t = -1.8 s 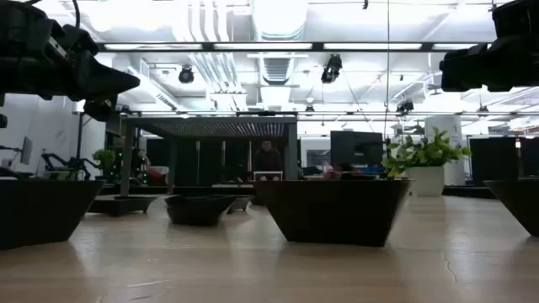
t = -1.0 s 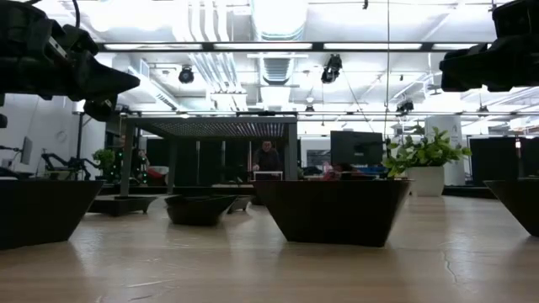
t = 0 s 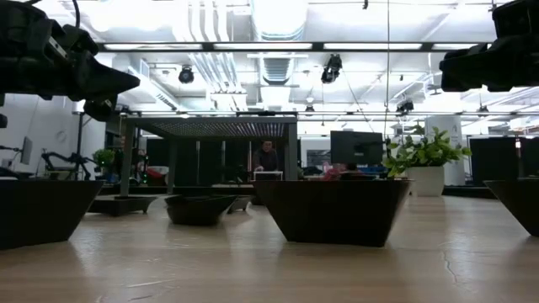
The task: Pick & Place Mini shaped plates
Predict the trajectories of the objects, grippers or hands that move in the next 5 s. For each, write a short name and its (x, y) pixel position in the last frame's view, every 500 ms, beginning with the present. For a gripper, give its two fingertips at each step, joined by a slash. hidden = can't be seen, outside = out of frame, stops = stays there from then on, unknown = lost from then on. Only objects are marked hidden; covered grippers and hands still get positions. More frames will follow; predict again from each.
robot's right gripper: (442, 67)/(442, 67) (435, 69)/(435, 69) (422, 80)/(422, 80) (446, 35)/(446, 35) (449, 1)/(449, 1) outside outside outside outside outside outside

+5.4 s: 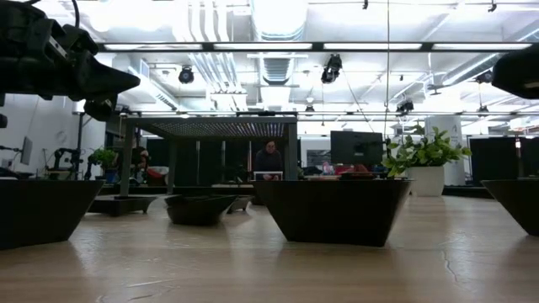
black angular mini bowl: (529, 207) (487, 148) (364, 90) (287, 68) (269, 75) (266, 92) (265, 109) hidden hidden hidden hidden
robot's right gripper: outside outside (379, 74)/(379, 74) (292, 66)/(292, 66) (273, 74)/(273, 74) (273, 109)/(273, 109) (267, 117)/(267, 117) (271, 118)/(271, 118) (271, 121)/(271, 121) (270, 121)/(269, 119) (275, 117)/(274, 114)

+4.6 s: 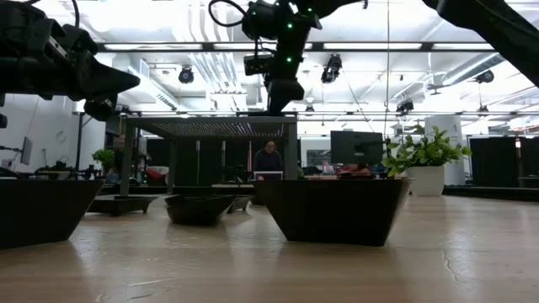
robot's right gripper: (270, 121)/(269, 118) (274, 113)/(274, 110) (261, 95)/(260, 93) (259, 69)/(256, 68) (272, 22)/(267, 27) (317, 16)/(307, 24) (335, 35)/(321, 48) (340, 89)/(319, 116) (337, 151)/(319, 165) (338, 202)/(322, 205) (332, 193)/(330, 193)

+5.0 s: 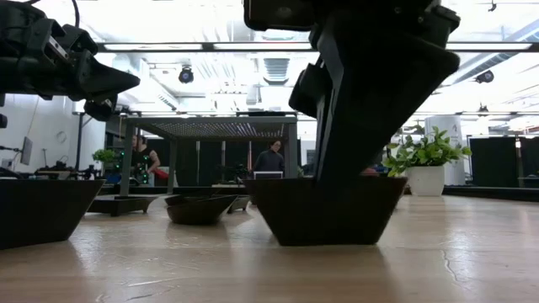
black angular mini bowl: (326, 210) (312, 146) (296, 107) (279, 69) (266, 37) (266, 33) (262, 60) (266, 82) (267, 96) (266, 101) (269, 106)
robot's right gripper: (332, 193)/(330, 193) (319, 112)/(318, 112) (277, 31)/(277, 31) (268, 23)/(268, 23) (270, 20)/(270, 20) (268, 17)/(268, 17) (258, 52)/(258, 52) (265, 76)/(265, 76) (265, 91)/(265, 91) (265, 96)/(265, 96) (267, 102)/(267, 101)

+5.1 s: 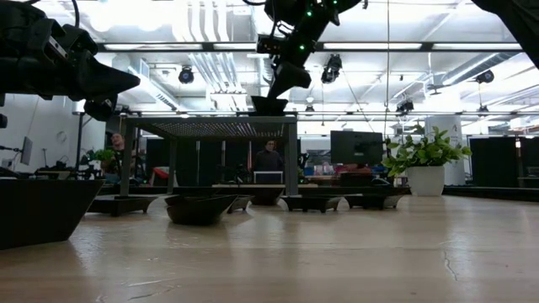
robot's right gripper: (267, 102)/(267, 102) (265, 101)/(264, 98) (245, 85)/(243, 82) (219, 43)/(216, 42) outside outside outside (222, 23)/(203, 27) (364, 166)/(345, 162) (393, 174)/(379, 169) (401, 192)/(388, 185)

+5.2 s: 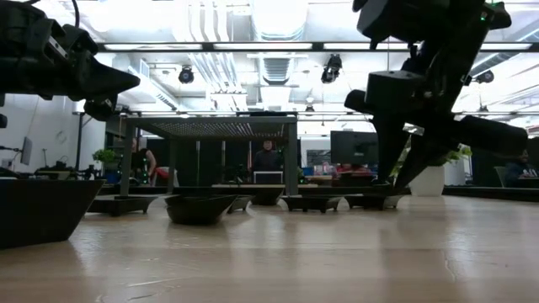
black footed mini dish: (373, 201) (373, 201) (373, 201) (371, 201) (371, 201) (361, 186) (313, 113) (282, 86) (274, 102) (272, 105) (269, 104)
robot's right gripper: (396, 191)/(383, 184) (400, 200)/(388, 194) (395, 203)/(386, 198) (392, 204)/(384, 200) (390, 207)/(384, 204) (381, 195)/(381, 195) (320, 110)/(320, 110) (276, 71)/(276, 71) (276, 102)/(276, 102) (271, 105)/(271, 105) (268, 105)/(268, 105)

